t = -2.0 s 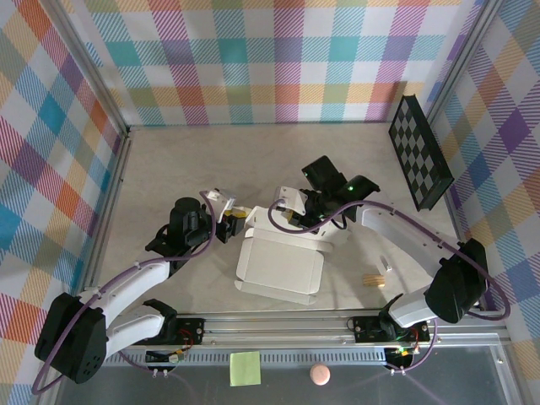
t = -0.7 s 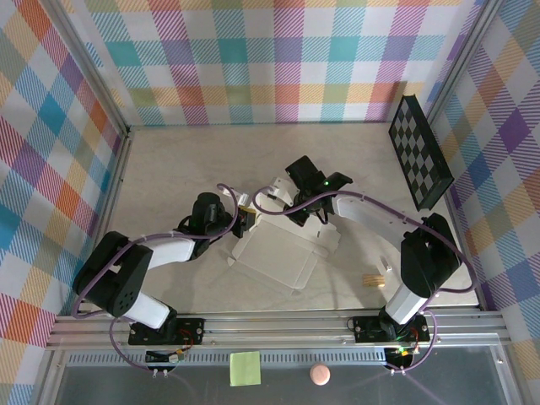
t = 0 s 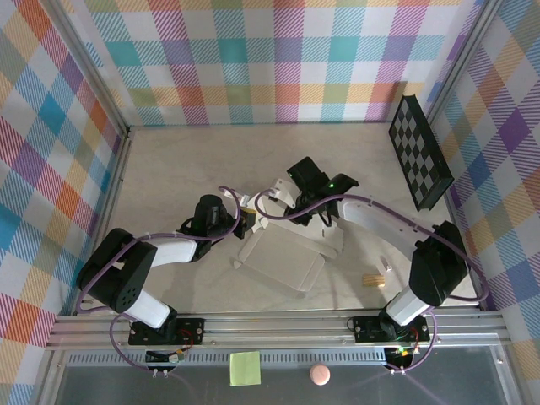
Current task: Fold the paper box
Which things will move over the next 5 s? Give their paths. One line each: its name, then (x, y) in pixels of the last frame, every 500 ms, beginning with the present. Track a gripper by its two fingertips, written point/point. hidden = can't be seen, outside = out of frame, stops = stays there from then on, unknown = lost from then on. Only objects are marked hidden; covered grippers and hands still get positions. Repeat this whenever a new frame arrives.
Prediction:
white and light blue paper box: (289, 241) (284, 240) (278, 238) (273, 235) (272, 234) (272, 234) (272, 234) (272, 234) (272, 234) (272, 236) (275, 239)
robot's left gripper: (255, 213)/(256, 214) (255, 216)/(256, 217) (252, 211)/(254, 212) (250, 211)/(254, 213) (236, 208)/(245, 212) (222, 185)/(236, 187) (237, 172)/(247, 172) (247, 180)/(257, 180) (251, 183)/(257, 183) (251, 184)/(256, 185) (251, 191)/(256, 192)
robot's right gripper: (290, 214)/(293, 209) (305, 221)/(305, 220) (297, 214)/(298, 213) (295, 213)/(295, 212) (293, 212)/(293, 211) (293, 212)/(293, 211) (293, 212)/(293, 211) (293, 212)/(293, 212) (293, 212)/(293, 211) (293, 212)/(293, 212) (295, 219)/(298, 211)

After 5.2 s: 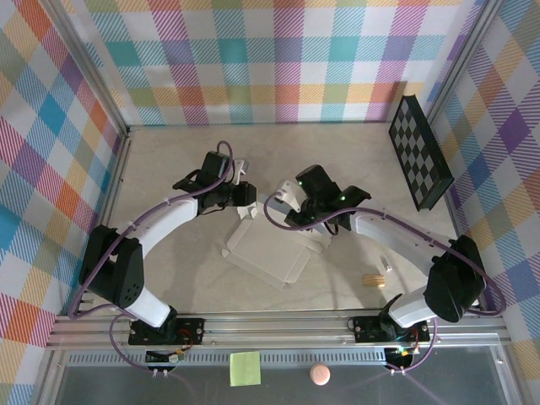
robot's left gripper: (250, 195)/(255, 195) (249, 198)/(254, 198) (249, 198)/(254, 199) (232, 187)/(241, 189) (228, 206)/(242, 211) (240, 207)/(244, 209) (243, 198)/(246, 199) (244, 192)/(249, 194) (248, 196)/(249, 197) (250, 201)/(252, 202) (248, 207)/(255, 211)
robot's right gripper: (290, 218)/(295, 208) (282, 208)/(288, 199) (286, 214)/(289, 211) (286, 215)/(288, 212) (286, 215)/(288, 212) (287, 212)/(289, 210) (288, 211)/(290, 208) (291, 208)/(292, 206) (292, 205)/(294, 204) (291, 208)/(292, 206) (289, 210)/(290, 209)

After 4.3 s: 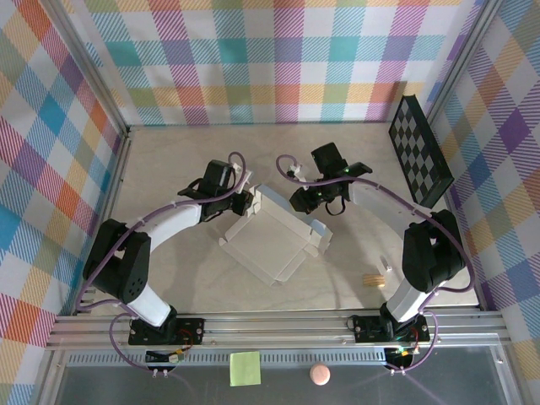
robot's left gripper: (250, 198)/(251, 199) (250, 205)/(252, 206) (236, 195)/(247, 200) (225, 189)/(236, 198) (234, 196)/(242, 207) (245, 192)/(251, 203) (255, 191)/(259, 202) (262, 193)/(264, 200) (266, 194)/(267, 195) (268, 196)/(268, 196) (254, 193)/(263, 202)

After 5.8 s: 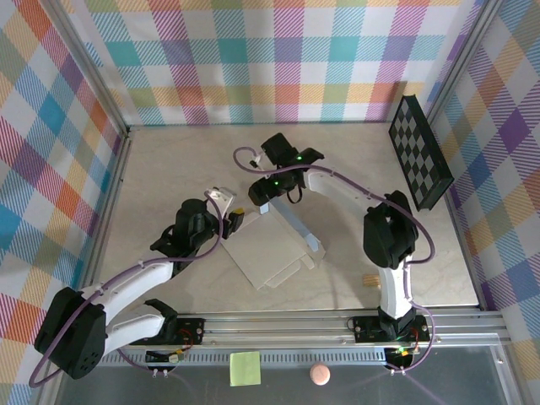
robot's left gripper: (225, 200)/(240, 209) (224, 202)/(239, 211) (224, 203)/(238, 212) (217, 204)/(233, 211) (192, 206)/(209, 204) (189, 212)/(205, 207) (195, 214)/(211, 211) (200, 208)/(214, 205) (215, 201)/(228, 199) (239, 199)/(247, 198) (240, 203)/(249, 202)
robot's right gripper: (257, 199)/(274, 186) (258, 204)/(270, 195) (260, 202)/(267, 197) (261, 203)/(267, 197) (251, 210)/(252, 201) (244, 215)/(245, 207) (243, 219)/(244, 211) (242, 219)/(245, 202) (262, 200)/(273, 185) (295, 194)/(311, 189) (302, 202)/(318, 200)

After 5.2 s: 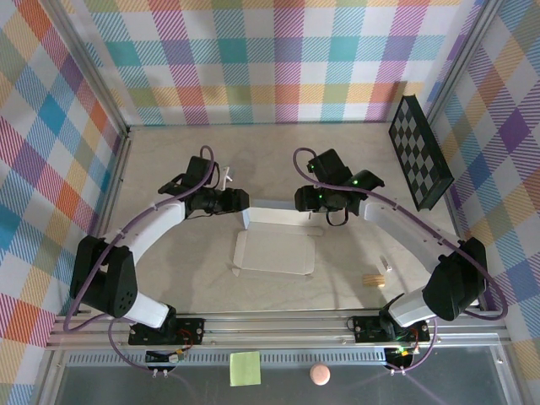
robot's left gripper: (238, 205)/(249, 204) (242, 207)/(249, 206) (244, 207)/(248, 206) (242, 207)/(246, 207) (237, 209)/(241, 208) (234, 207)/(238, 206) stops
robot's right gripper: (302, 202)/(318, 200) (309, 204)/(323, 204) (310, 209)/(322, 210) (302, 204)/(309, 207) (301, 198)/(307, 200) (323, 205)/(333, 209) (314, 215)/(324, 220) (311, 213)/(317, 217) (301, 213)/(307, 218) (296, 218)/(301, 223) (293, 217)/(300, 223)

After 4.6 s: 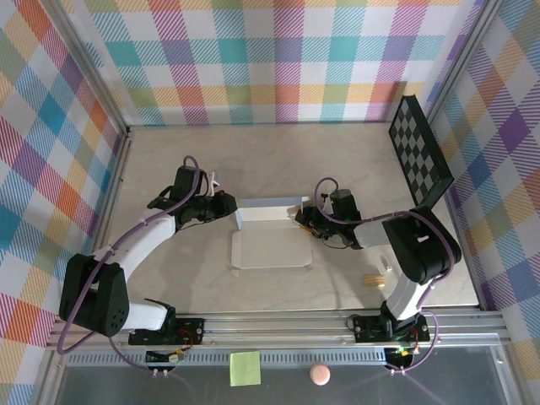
robot's left gripper: (232, 207)/(235, 206) (232, 207)/(235, 206) (232, 207)/(235, 206) (232, 207)/(235, 206) (232, 207)/(235, 206) (232, 207)/(235, 206) (227, 215)/(237, 212) (228, 228)/(240, 225) (231, 226)/(241, 224) (238, 219)/(247, 216) (236, 213)/(247, 209)
robot's right gripper: (295, 219)/(301, 224) (294, 218)/(301, 224) (308, 216)/(317, 220) (316, 205)/(328, 205) (312, 211)/(318, 209) (311, 213)/(313, 213) (301, 210)/(302, 210) (282, 202)/(282, 201) (269, 205)/(270, 205) (266, 205)/(267, 204) (262, 207)/(262, 207)

